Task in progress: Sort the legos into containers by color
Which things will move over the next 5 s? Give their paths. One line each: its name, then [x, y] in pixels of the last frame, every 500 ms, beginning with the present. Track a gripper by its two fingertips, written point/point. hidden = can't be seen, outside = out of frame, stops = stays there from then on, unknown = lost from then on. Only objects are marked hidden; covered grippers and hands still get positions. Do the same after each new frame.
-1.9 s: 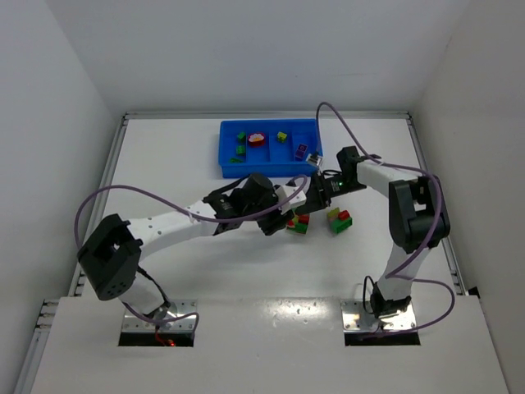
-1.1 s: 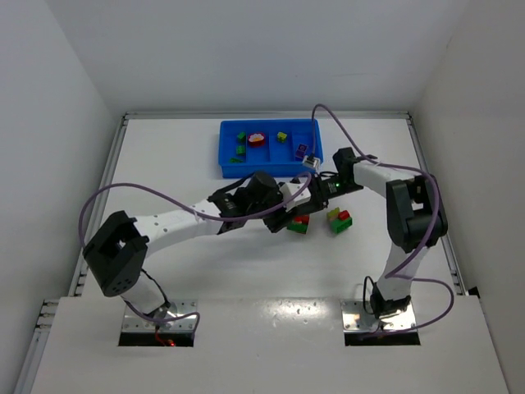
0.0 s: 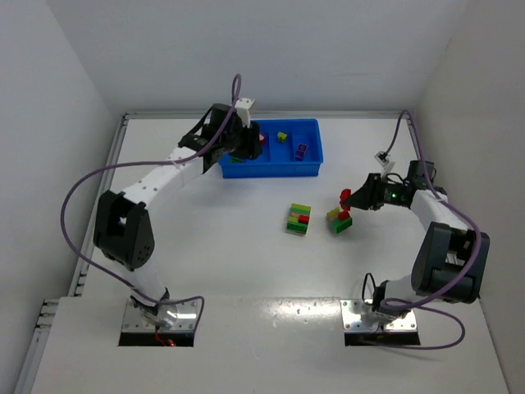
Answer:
red rounded lego brick: [345, 199] [347, 198] [346, 195] [332, 167] [285, 135] [255, 146] [257, 153] stops
robot's left gripper: [247, 148]/[260, 151] [232, 145]/[245, 146] [224, 141]/[245, 142] [218, 131]/[244, 133] [192, 140]/[214, 141] [191, 145]/[212, 150] [196, 153]/[217, 161] [253, 192]/[263, 215] [270, 222]/[274, 245] [275, 226]/[278, 248] [281, 229]/[283, 251]
robot's right gripper: [343, 201]/[347, 200] [345, 199]/[349, 198] [344, 199]/[348, 198] [334, 169]/[338, 166] [268, 133]/[273, 131] [252, 146]/[257, 144] [251, 148]/[267, 142] [328, 142]/[350, 131] [349, 197]/[371, 190] [357, 194]/[379, 189] [359, 195]/[381, 191]

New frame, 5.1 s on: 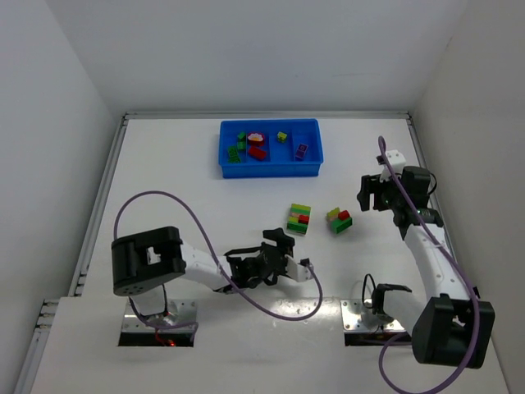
green, red and lime lego cluster: [298, 224] [298, 224] [298, 224] [298, 224] [298, 224] [298, 224] [299, 224] [304, 225] [314, 228] [283, 215] [280, 218]
purple rounded lego brick: [299, 215] [299, 215] [299, 215] [299, 215] [299, 215] [299, 215] [300, 215] [301, 215] hidden [286, 220] [286, 225]
lime lego brick with green piece: [300, 209] [300, 209] [300, 209] [300, 209] [300, 209] [300, 209] [301, 209] [301, 209] hidden [291, 225] [290, 232]
small green lego brick: [304, 213] [304, 213] [304, 213] [304, 213] [304, 213] [304, 213] [305, 212] [306, 212] hidden [294, 219] [294, 225]
robot's left gripper: [282, 229]/[283, 251] [293, 226]/[294, 247] [295, 216]/[297, 237] [295, 218]/[296, 240] [294, 219]/[296, 243] [295, 218]/[296, 243] [291, 214]/[293, 233] [294, 219]/[294, 231] [304, 224]/[308, 237] [275, 217]/[274, 223] [273, 224]/[271, 226]
robot's right gripper: [358, 195]/[380, 191] [358, 196]/[380, 191] [358, 196]/[380, 192] [357, 197]/[379, 192] [357, 197]/[379, 193] [357, 197]/[379, 193] [357, 197]/[379, 193] [356, 198]/[377, 193] [343, 203]/[361, 198] [331, 205]/[337, 195] [309, 235]/[305, 220]

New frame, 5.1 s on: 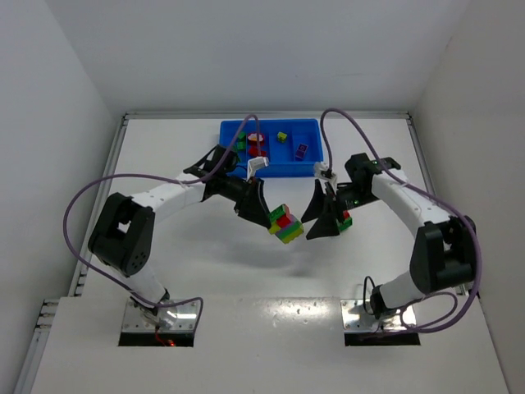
green, red and lime lego cluster: [280, 219] [280, 220] [280, 222] [279, 222] [279, 223] [279, 223] [278, 225] [278, 230] [278, 234] [274, 226] [269, 217]
purple rounded lego brick: [285, 226] [285, 227] [285, 229] [285, 230] [285, 230] [285, 231] [285, 232] [286, 236] [286, 239] [289, 239] [291, 239]
lime lego brick with green piece: [290, 233] [290, 236] [289, 237] [289, 239] [290, 239] [291, 239] [291, 240] [293, 245] [293, 248] [295, 249] [298, 250]
small green lego brick: [294, 227] [293, 229] [292, 231] [292, 232] [293, 233] [294, 233] [294, 235] [295, 239] [295, 241] [298, 242] [301, 243]
robot's left gripper: [273, 223]/[271, 225] [274, 225]/[272, 227] [274, 226]/[271, 228] [273, 227]/[271, 229] [273, 228]/[271, 230] [274, 228]/[271, 230] [272, 229]/[269, 232] [271, 224]/[267, 234] [274, 230]/[273, 237] [276, 234]/[275, 239] [264, 214]/[264, 219]
robot's right gripper: [306, 236]/[301, 221] [297, 234]/[292, 226] [295, 235]/[292, 229] [293, 239]/[289, 230] [292, 236]/[289, 230] [291, 234]/[288, 228] [291, 235]/[289, 229] [293, 240]/[290, 234] [292, 243]/[290, 237] [292, 244]/[290, 238] [296, 249]/[294, 243]

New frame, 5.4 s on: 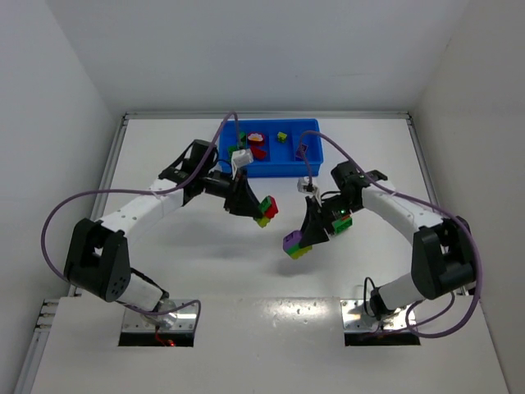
green, red and lime lego cluster: [266, 211] [257, 230] [251, 239] [256, 236] stops
purple rounded lego brick: [293, 240] [295, 225] [298, 222] [298, 229] [293, 238] [293, 239] [293, 237] [293, 238] [293, 238] [292, 237] [282, 221]
lime lego brick with green piece: [299, 250] [302, 237] [305, 235] [305, 241] [301, 249] stops
small green lego brick: [303, 244] [304, 231] [307, 227] [307, 234] [303, 242] stops
robot's left gripper: [262, 210]/[262, 215] [253, 232]/[256, 239] [244, 234]/[249, 241] [255, 220]/[263, 236] [283, 214]/[285, 230] [289, 227]/[287, 242] [290, 233]/[290, 245] [290, 235]/[290, 240] [292, 236]/[292, 242] [293, 236]/[293, 240] [274, 210]/[275, 213]
robot's right gripper: [299, 245]/[298, 238] [303, 223]/[302, 221] [306, 226]/[304, 224] [308, 230]/[306, 227] [300, 244]/[298, 239] [299, 243]/[297, 238] [299, 241]/[297, 235] [300, 241]/[297, 236] stops

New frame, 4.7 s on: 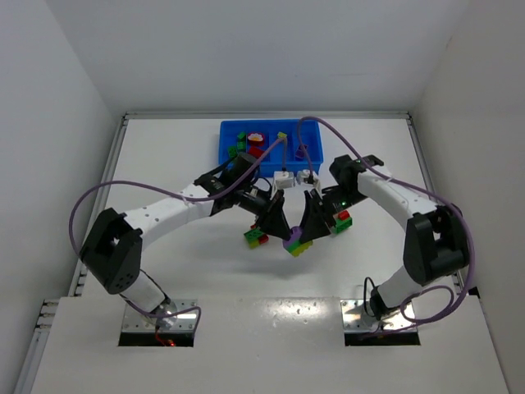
purple rounded lego brick: [292, 237] [273, 205] [288, 156] [298, 145] [305, 147] stops
lime lego brick with green piece: [299, 248] [305, 253] [324, 237] [331, 230] [332, 226] [327, 212] [324, 207] stops
small green lego brick: [302, 240] [307, 243] [326, 228] [333, 223] [334, 219] [330, 205] [327, 199] stops
robot's left gripper: [289, 233]/[290, 237] [269, 202]/[270, 205] [280, 153]/[284, 156] [301, 144]/[304, 146] [298, 140]/[311, 146] [289, 163]/[300, 177] [293, 198]/[299, 219] [309, 211]/[311, 231] [315, 216]/[316, 234] [318, 222]/[318, 222] [328, 255]/[326, 275]
robot's right gripper: [300, 241]/[298, 235] [305, 246]/[303, 240] [327, 230]/[328, 223] [334, 225]/[337, 219] [334, 221]/[337, 216] [329, 204]/[330, 204] [326, 200]/[325, 204] stops

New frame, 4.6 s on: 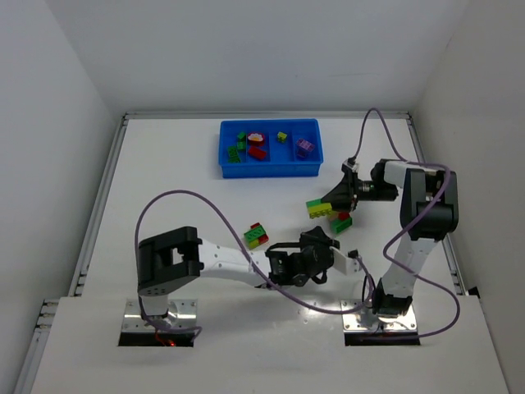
lime lego brick with green piece: [319, 209] [322, 209] [321, 215] [321, 215] [320, 218] [320, 223] [328, 219] hidden [264, 156] [200, 149] [199, 149]
small green lego brick: [322, 201] [326, 201] [325, 207] [325, 208] [324, 210] [324, 213] [330, 205] hidden [315, 183] [259, 149] hidden
robot's left gripper: [320, 228]/[320, 228] [325, 247]/[324, 273] [317, 230]/[318, 251] [313, 216]/[315, 236] [311, 217]/[312, 224] [313, 232]/[314, 239] [320, 255]/[320, 263] [309, 204]/[314, 213] [256, 161]/[264, 166] [195, 157]/[202, 157] [196, 157]/[201, 157]
robot's right gripper: [322, 201]/[321, 206] [325, 200]/[324, 205] [324, 207]/[323, 212] [323, 208]/[322, 213] [322, 209]/[322, 215] [320, 212]/[320, 217] [325, 205]/[324, 210] [334, 199]/[334, 202] [317, 181]/[320, 180] [258, 149]/[264, 146] [239, 150]/[245, 147]

